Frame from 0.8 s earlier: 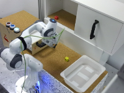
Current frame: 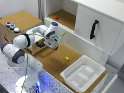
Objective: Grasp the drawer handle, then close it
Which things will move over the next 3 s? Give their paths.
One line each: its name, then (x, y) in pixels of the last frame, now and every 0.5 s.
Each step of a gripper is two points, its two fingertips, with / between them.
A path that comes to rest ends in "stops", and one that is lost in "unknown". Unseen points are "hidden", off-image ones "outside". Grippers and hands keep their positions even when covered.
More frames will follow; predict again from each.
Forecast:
wooden drawer with black handle: (35, 41) (35, 41) (35, 40) (34, 39) (31, 37) (28, 34) (28, 34)
gripper: (52, 47)/(51, 42) (51, 45)/(51, 43) (50, 42)/(50, 42) (48, 40)/(48, 40) (46, 38)/(46, 38) (42, 35)/(42, 35) (43, 33)/(43, 33)

